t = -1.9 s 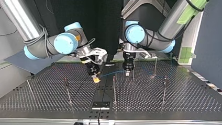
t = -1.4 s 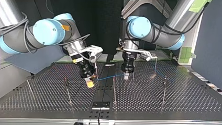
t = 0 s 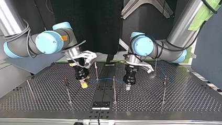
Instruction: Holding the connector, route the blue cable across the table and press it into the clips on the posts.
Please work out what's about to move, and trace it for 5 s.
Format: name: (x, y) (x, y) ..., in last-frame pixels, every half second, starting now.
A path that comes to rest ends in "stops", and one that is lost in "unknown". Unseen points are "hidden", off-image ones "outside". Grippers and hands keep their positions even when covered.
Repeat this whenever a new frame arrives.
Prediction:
blue cable with orange connector: (133, 78) (132, 78) (131, 79) (130, 79) (129, 79) (128, 79) stops
robot's left gripper: (128, 89) (127, 90) (126, 86) (124, 78) (117, 74) (107, 70) (101, 71) (98, 78) (99, 85) (97, 86) (101, 85)
robot's right gripper: (86, 82) (82, 84) (81, 84) (79, 84) stops

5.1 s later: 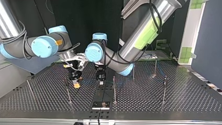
blue cable with orange connector: (127, 79) (127, 79) (126, 78) (125, 78) (124, 77) (123, 78) stops
robot's left gripper: (101, 84) (103, 85) (106, 81) (106, 73) (107, 65) (107, 56) (105, 56) (103, 58) (99, 65) stops
robot's right gripper: (79, 82) (81, 75) (82, 70) (83, 63) (81, 60) (83, 59) (82, 58) (81, 61) (79, 64) (77, 64) (75, 65)

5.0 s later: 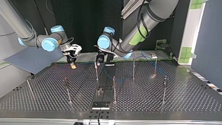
robot's left gripper: (98, 65) (105, 68) (115, 72) (109, 68) (102, 61) (94, 58) (87, 54) (87, 52) (84, 56) (84, 58) (83, 62)
robot's right gripper: (75, 65) (75, 66) (73, 67) (73, 68) (73, 67) (72, 68) (69, 68) (68, 68) stops

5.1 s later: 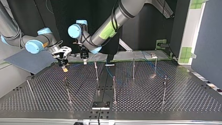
blue cable with orange connector: (120, 79) (120, 79) (120, 79) (120, 79) (119, 79) (117, 78) (116, 78) (115, 78) (115, 77) stops
robot's left gripper: (85, 62) (86, 67) (84, 68) (84, 67) (85, 69) (82, 72) (81, 75) (79, 78) (80, 85) (81, 88) (81, 87)
robot's right gripper: (67, 68) (67, 68) (68, 68) (68, 69) (65, 72) (55, 79) (53, 80) (52, 82) (52, 83) (51, 84) (45, 85)

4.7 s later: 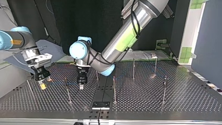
robot's left gripper: (81, 88) (79, 86) (80, 80) (74, 77) (81, 80) (85, 76) (84, 66) (88, 61) (102, 59) (107, 50) (112, 40)

